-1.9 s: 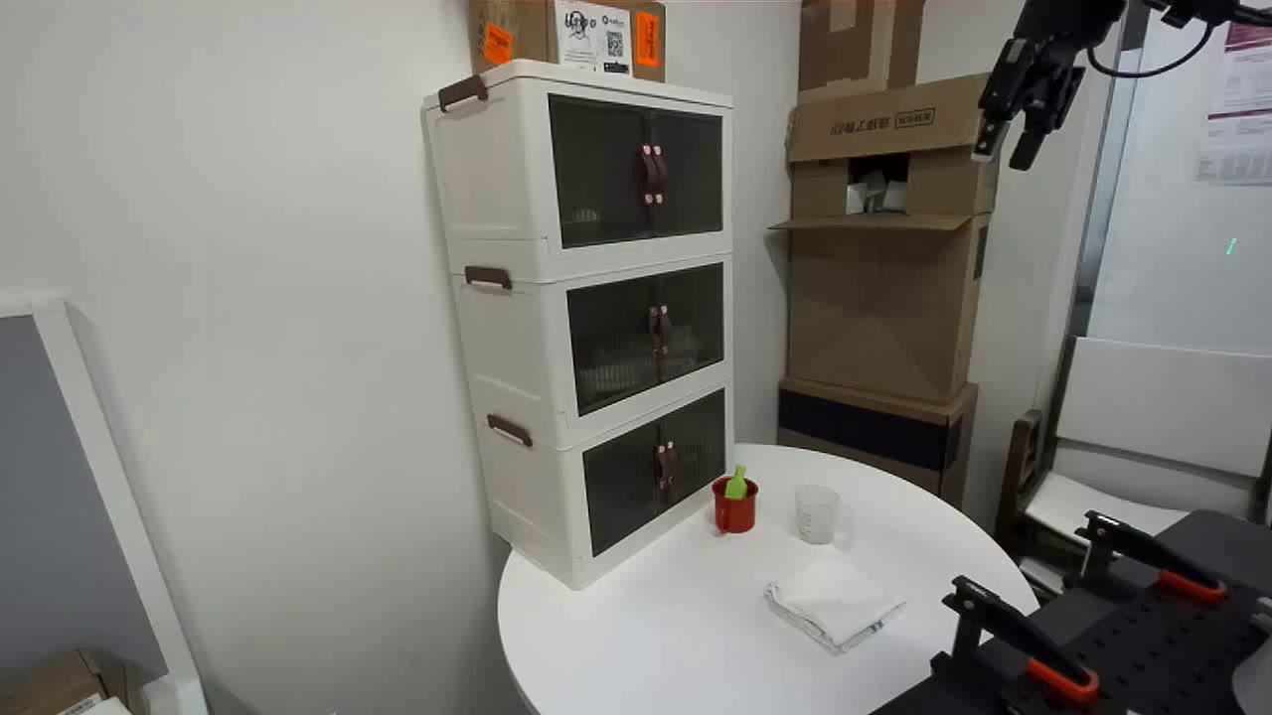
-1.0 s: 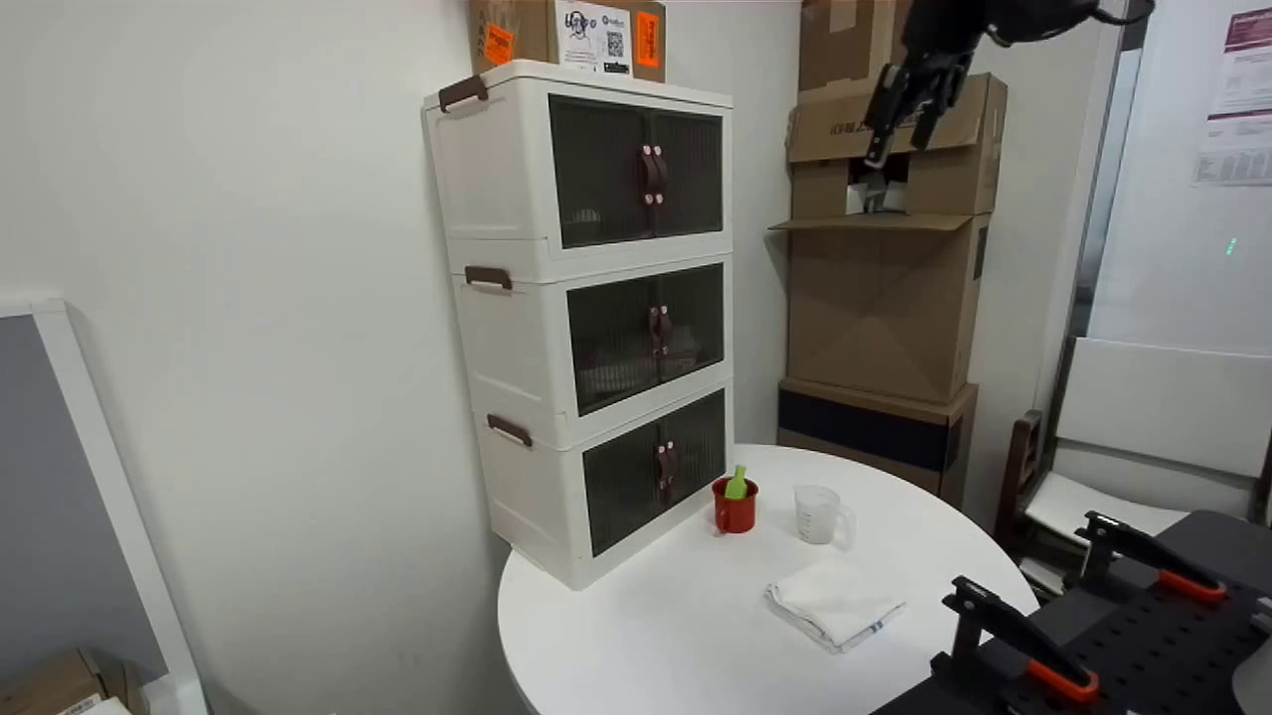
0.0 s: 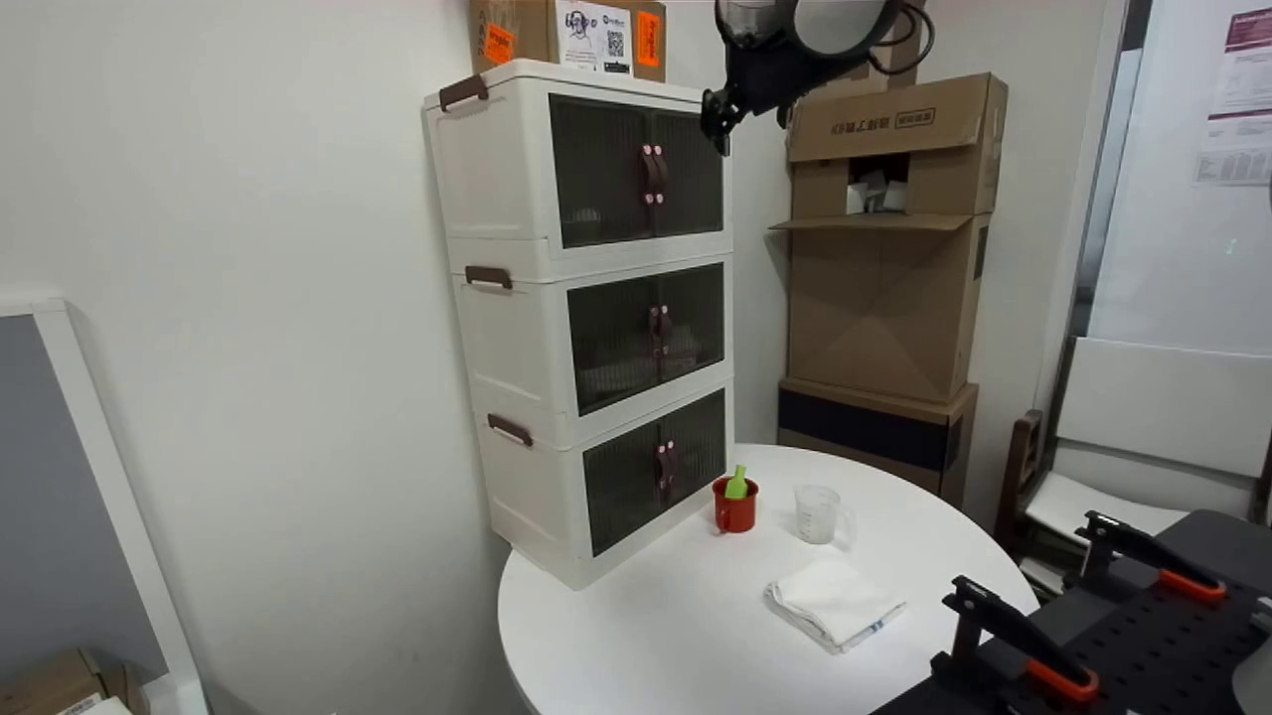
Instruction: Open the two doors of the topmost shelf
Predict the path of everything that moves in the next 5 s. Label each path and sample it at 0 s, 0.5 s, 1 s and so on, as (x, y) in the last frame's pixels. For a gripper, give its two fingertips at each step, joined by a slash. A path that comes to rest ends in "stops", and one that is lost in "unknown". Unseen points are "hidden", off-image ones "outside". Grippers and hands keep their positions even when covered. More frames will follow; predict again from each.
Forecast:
gripper: (775, 124)/(722, 150) (760, 151)/(703, 167) (740, 182)/(683, 188) (733, 180)/(677, 185) (743, 159)/(686, 165) (729, 159)/(671, 161) (727, 165)/(672, 165) (707, 164)/(654, 163) (682, 184)/(629, 184) (669, 187)/(641, 187) (652, 181)/(651, 181)

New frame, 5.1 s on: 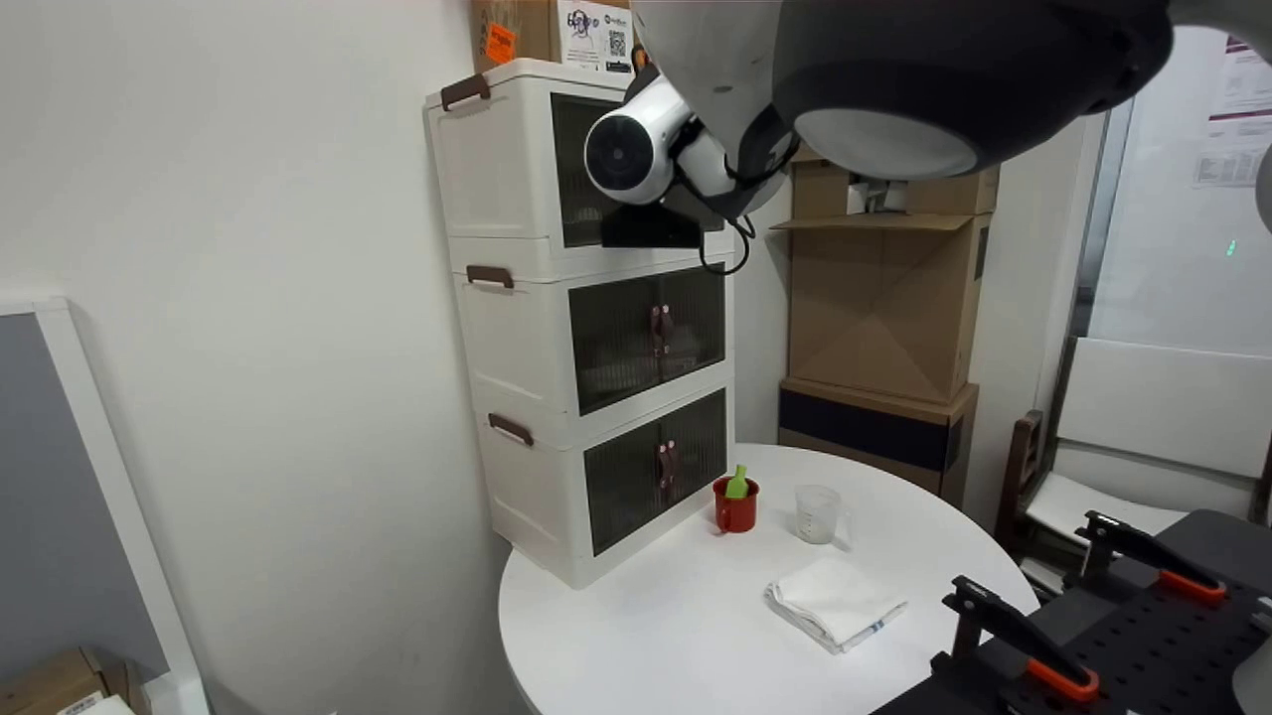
gripper: (652, 181)/(650, 181) (660, 183)/(658, 183) (676, 188)/(658, 190) (694, 193)/(644, 196) (714, 172)/(657, 162) (730, 172)/(676, 148) (759, 146)/(715, 111) (759, 89)/(729, 45) (719, 88)/(696, 40) (687, 117)/(664, 77) (669, 127)/(642, 94)

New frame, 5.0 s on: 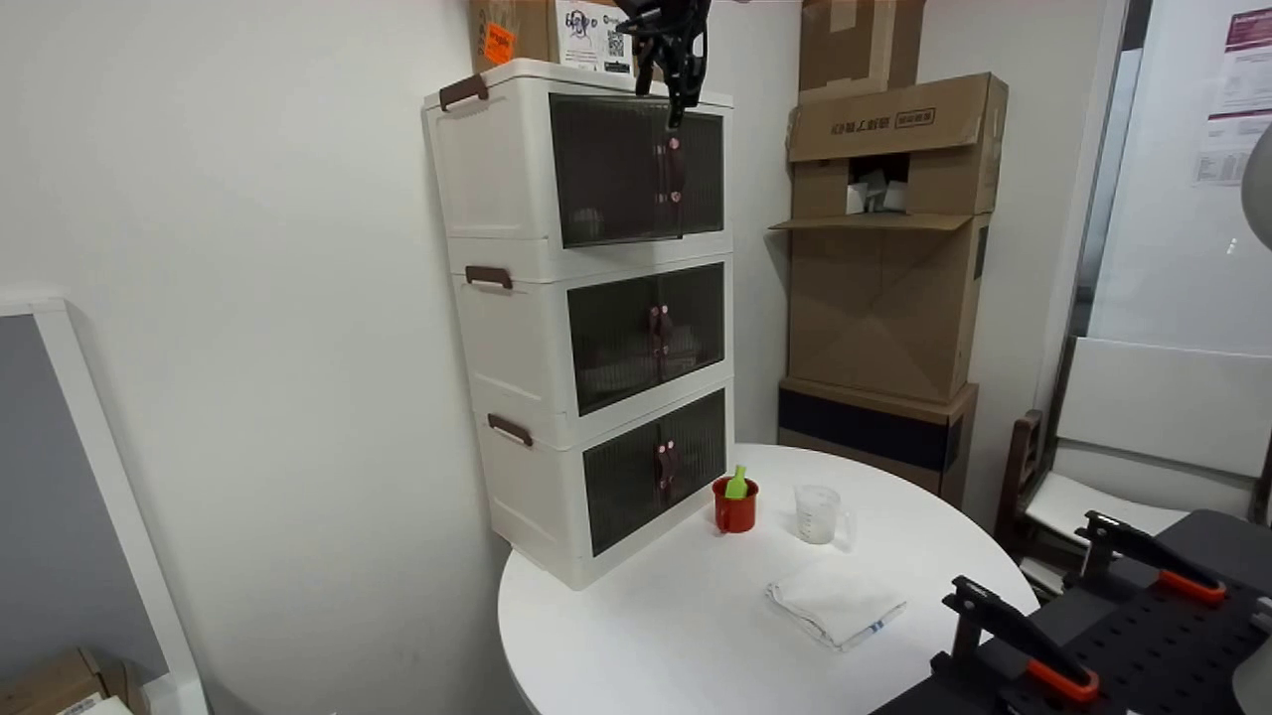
gripper: (669, 127)/(642, 94) (666, 149)/(638, 117) (641, 136)/(612, 106) (638, 111)/(607, 83) (691, 123)/(664, 97) (711, 153)/(685, 130) (699, 131)/(674, 103) (690, 120)/(665, 90) (648, 141)/(617, 111) (622, 148)/(587, 119) (631, 142)/(596, 119)

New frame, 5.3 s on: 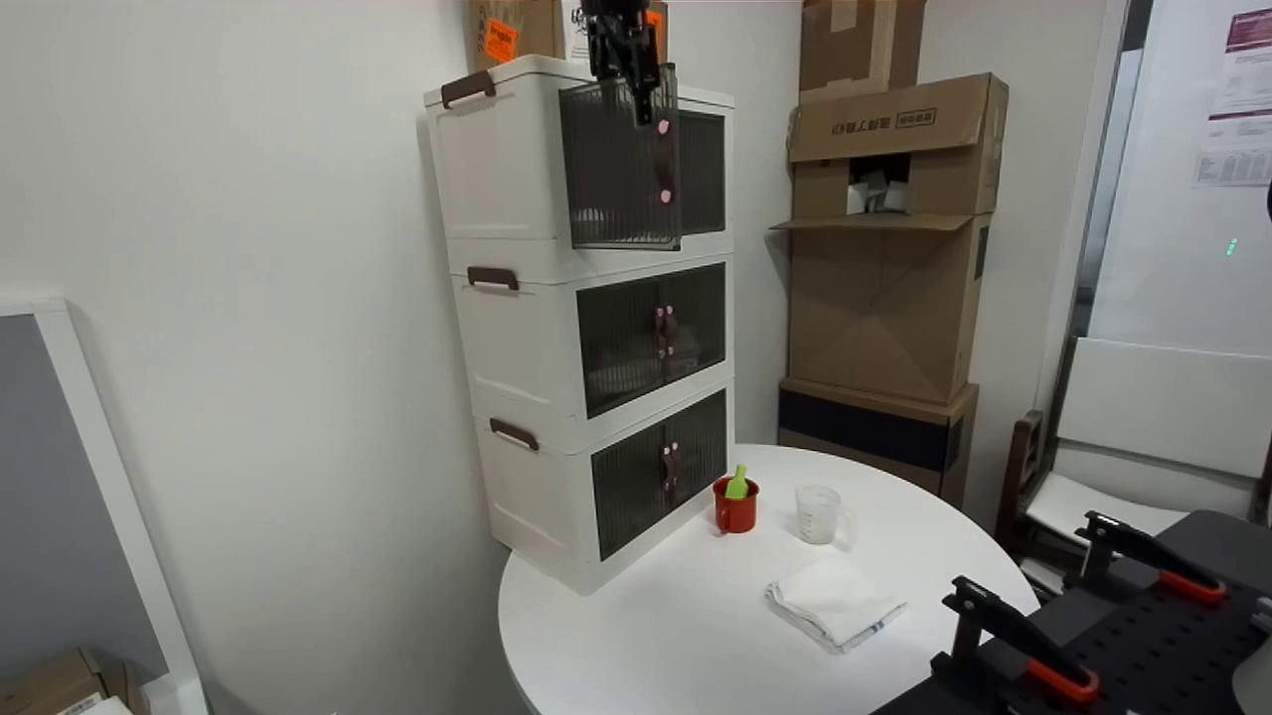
gripper: (642, 129)/(613, 115) (681, 71)/(666, 81) (697, 33)/(694, 35) outside (848, 136)/(842, 107) (834, 159)/(818, 130) (804, 169)/(781, 137) (779, 207)/(758, 177) (758, 228)/(734, 200) (792, 218)/(747, 206) (888, 170)/(822, 181)

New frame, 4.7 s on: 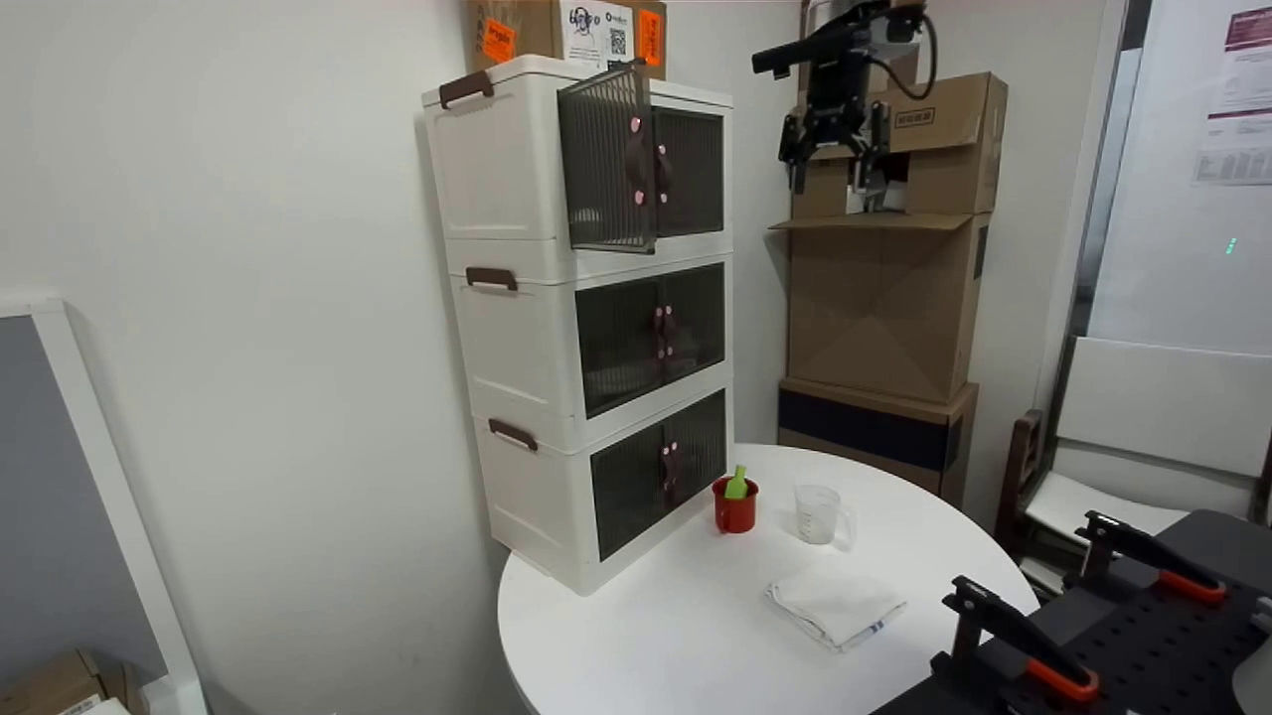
gripper: (858, 193)/(801, 195) (887, 175)/(822, 186) (866, 183)/(792, 197) (888, 136)/(812, 158) (929, 115)/(872, 146) (927, 123)/(901, 162) (920, 135)/(903, 176) (881, 152)/(859, 183) (843, 141)/(828, 161) (771, 179)/(770, 194) (736, 184)/(748, 201)

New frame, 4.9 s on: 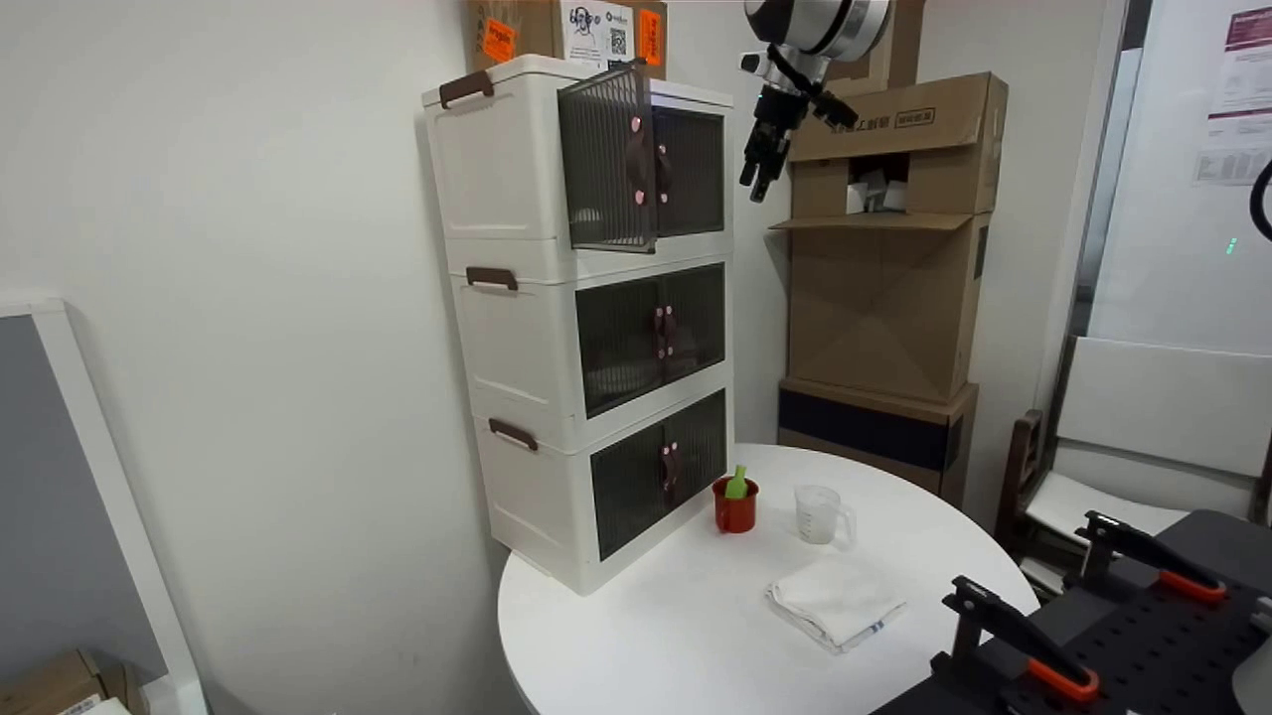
gripper: (744, 186)/(755, 202) (717, 187)/(733, 200) (704, 178)/(722, 191) (686, 167)/(704, 178) (690, 172)/(709, 181) (698, 171)/(714, 179) (703, 178)/(716, 185) (667, 183)/(682, 192) (657, 191)/(671, 201) stops

